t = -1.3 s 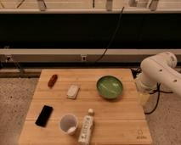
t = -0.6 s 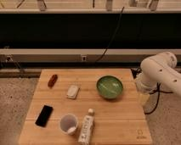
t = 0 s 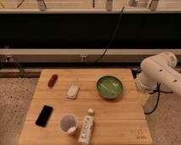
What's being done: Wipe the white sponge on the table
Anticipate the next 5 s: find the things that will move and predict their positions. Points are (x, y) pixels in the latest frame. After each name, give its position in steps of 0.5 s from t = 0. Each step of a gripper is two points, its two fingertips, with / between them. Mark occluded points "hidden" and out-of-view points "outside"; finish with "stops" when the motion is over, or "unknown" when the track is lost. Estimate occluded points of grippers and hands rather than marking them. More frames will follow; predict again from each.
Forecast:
robot's right gripper: (140, 105)/(135, 85) (138, 105)/(133, 84) (127, 101)/(121, 81) (117, 98)/(110, 79) (107, 96)/(100, 78) (100, 95)/(92, 78) (95, 95)/(85, 79) (91, 96)/(81, 81) (88, 97)/(77, 83) (85, 97)/(74, 85) (83, 98)/(72, 86)

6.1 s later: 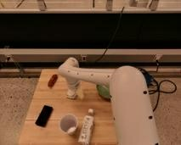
white sponge: (73, 92) (73, 92) (72, 92) (72, 92) (74, 94) (76, 95) (75, 95) (77, 95) (80, 95) stops
robot's right gripper: (81, 99)/(70, 90) (81, 100)/(70, 91) (82, 102)/(70, 92) (81, 102)/(71, 94) (79, 101)/(72, 96) (76, 99)/(75, 98) (77, 98)/(76, 98) (79, 98)/(78, 98) (80, 98)/(79, 97) (81, 98)/(80, 97) (80, 97)/(79, 96)

